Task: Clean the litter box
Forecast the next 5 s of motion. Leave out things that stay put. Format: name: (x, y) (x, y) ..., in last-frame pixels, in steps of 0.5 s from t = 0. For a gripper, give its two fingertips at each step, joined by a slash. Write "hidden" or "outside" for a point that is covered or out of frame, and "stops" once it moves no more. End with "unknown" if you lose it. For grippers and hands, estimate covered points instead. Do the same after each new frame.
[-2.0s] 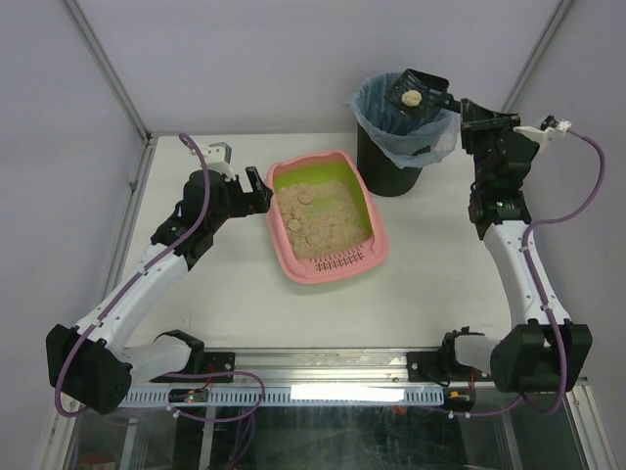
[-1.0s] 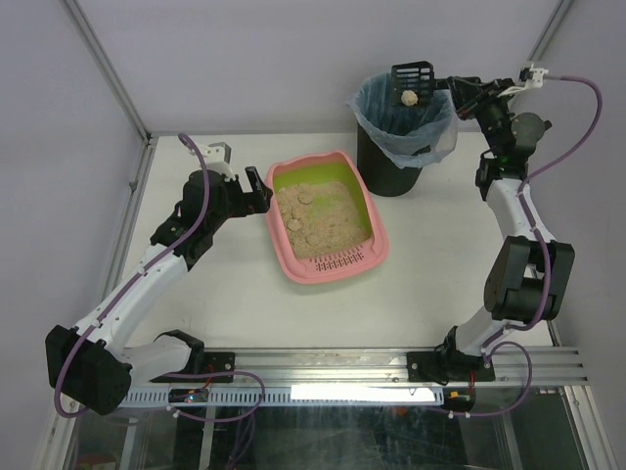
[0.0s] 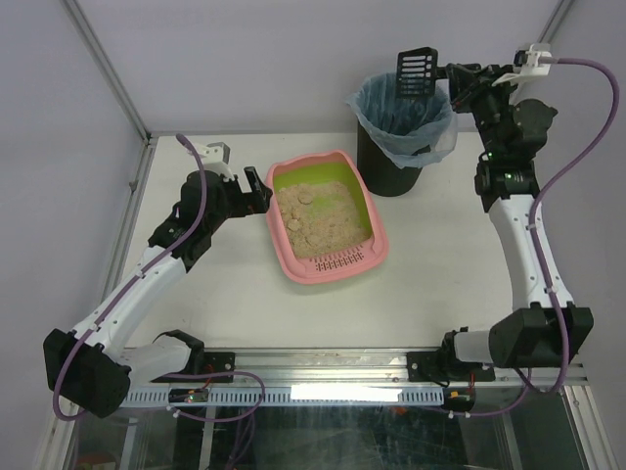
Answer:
black slotted litter scoop: (424, 72) (349, 134) (344, 184) (337, 179) (339, 188) (330, 180) (328, 183) (321, 188) (312, 192) (315, 203) (319, 206)
beige litter clump: (305, 197) (305, 197) (305, 197) (305, 197) (305, 197) (305, 197) (305, 197) (302, 197) (292, 196) (294, 203) (304, 203)
robot's right gripper: (452, 64)/(454, 64) (369, 120)/(371, 120) (353, 160)/(355, 160) (336, 151)/(338, 151) (329, 159)/(331, 158) (329, 155)/(331, 155) (333, 161)/(335, 161) (331, 167)/(333, 167) (329, 178)/(331, 179) (334, 189)/(335, 190) (346, 195)/(347, 196)

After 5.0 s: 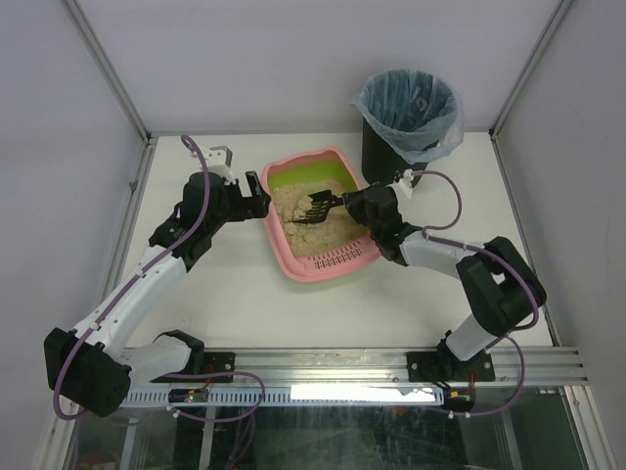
black slotted litter scoop: (319, 206) (331, 203) (347, 201) (341, 199) (341, 197) (340, 195) (343, 193) (337, 194) stops
beige litter clump: (304, 203) (317, 197) (329, 194) (330, 192) (329, 191) (329, 191) (334, 194) (328, 187) (326, 186) stops
robot's right gripper: (346, 195)/(347, 196) (363, 195)/(364, 196) (383, 195)/(384, 196) (379, 192)/(379, 193) (372, 191)/(372, 192) (375, 189)/(375, 190) (376, 188)/(376, 190) (374, 186)/(374, 188) (375, 186)/(376, 187) (371, 188)/(372, 189) (369, 186)/(370, 187)

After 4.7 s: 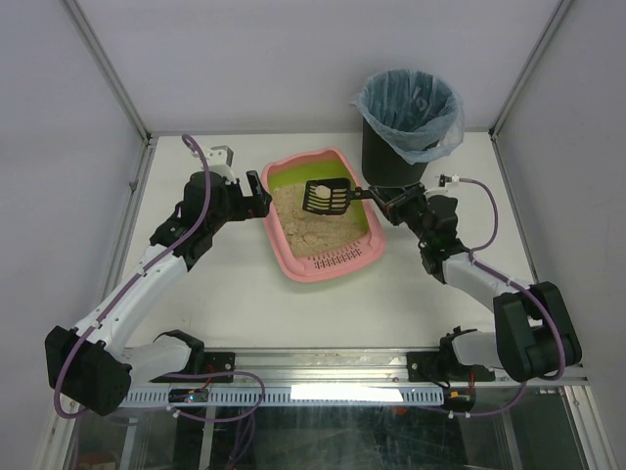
black slotted litter scoop: (335, 196) (333, 193) (333, 191) (337, 189) (343, 184) (346, 150) (382, 114) (427, 95) (426, 99) (441, 74) (405, 98)
beige litter clump: (323, 192) (322, 187) (323, 184) (327, 183) (333, 179) (335, 144) (371, 109) (417, 93) (408, 109) hidden hidden
robot's right gripper: (372, 188)/(372, 189) (367, 185)/(368, 186) (369, 185)/(369, 187) (376, 181)/(376, 182) (378, 178)/(379, 179) (378, 155)/(379, 157) (432, 102)/(432, 104) (466, 97)/(466, 99) (448, 90)/(449, 91) (457, 73)/(459, 73) (451, 45)/(453, 46)

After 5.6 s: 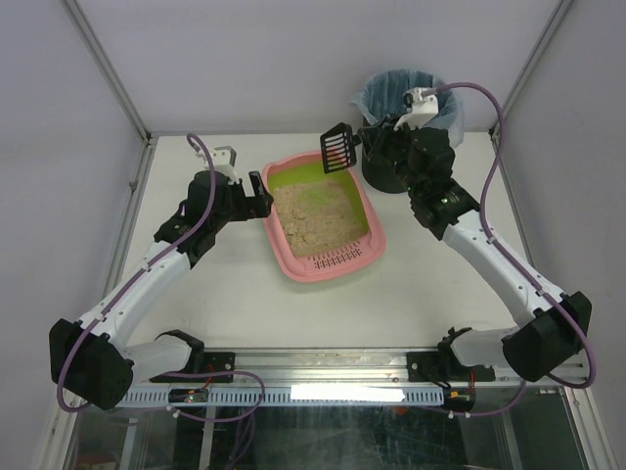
black slotted litter scoop: (343, 146) (334, 181) (334, 195) (328, 200) (320, 204) (312, 208) (325, 207) (338, 202) (342, 199) stops
beige litter clump: (298, 213) (298, 213) (298, 213) (297, 212) (295, 211) (293, 210) (306, 203) (322, 194) (329, 193) (333, 191) (333, 190)
robot's right gripper: (364, 128)/(366, 128) (336, 157)/(338, 157) (336, 171)/(338, 171) (334, 177)/(336, 177) (331, 186)/(333, 186) (327, 194)/(328, 195) (348, 202)/(349, 203) (370, 196)/(371, 197) (375, 196)/(375, 197) stops

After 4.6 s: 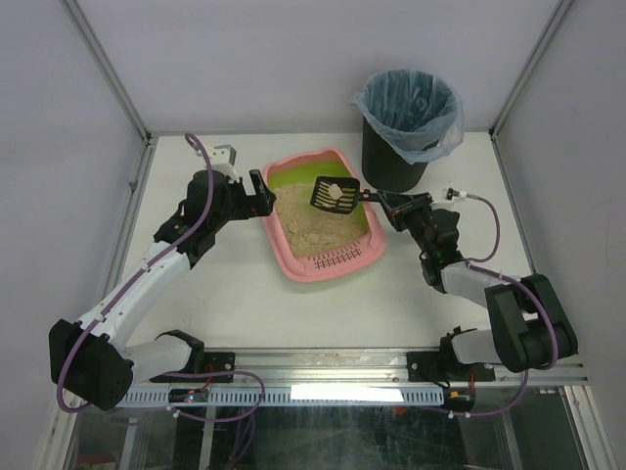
black slotted litter scoop: (342, 195) (339, 198) (339, 197) (343, 194) (337, 196) (337, 198) (339, 193) (337, 186) (366, 149) (415, 95) (430, 99)
beige litter clump: (335, 191) (333, 190) (332, 190) (333, 189) (330, 189) (326, 195) (328, 192) (326, 185) (356, 147) (405, 91) (421, 98)
robot's right gripper: (377, 192)/(377, 194) (377, 193)/(377, 194) (377, 191)/(377, 193) (372, 190)/(372, 192) (374, 189)/(374, 191) (375, 190)/(375, 192) (370, 189)/(370, 191) (370, 184)/(371, 185) (392, 144)/(392, 146) (457, 103)/(457, 105) (466, 97)/(467, 98)

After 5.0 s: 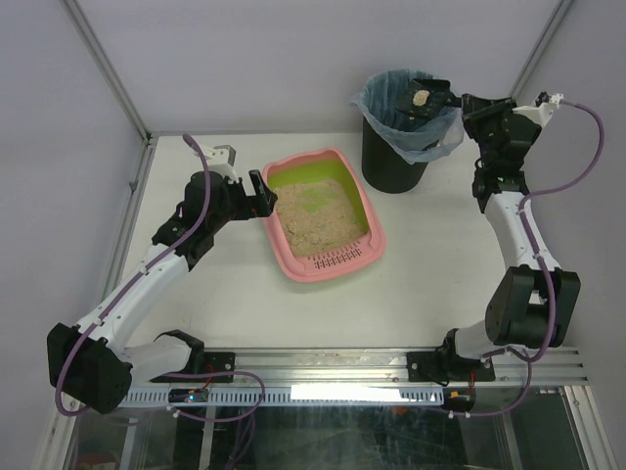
black slotted litter scoop: (430, 99) (421, 96) (434, 81) (456, 68) (455, 66) (391, 108) (343, 174) (336, 203) (335, 206) (332, 205) (326, 209)
beige litter clump: (421, 98) (394, 109) hidden hidden hidden hidden hidden hidden hidden hidden hidden
robot's right gripper: (466, 97)/(467, 98) (447, 86)/(449, 86) (453, 74)/(455, 74) (493, 63)/(494, 64) (497, 74)/(497, 75) (430, 98)/(431, 99) (357, 155)/(359, 155) (341, 182)/(343, 182) (337, 181)/(339, 180) (329, 182)/(331, 182) (323, 187)/(325, 187)

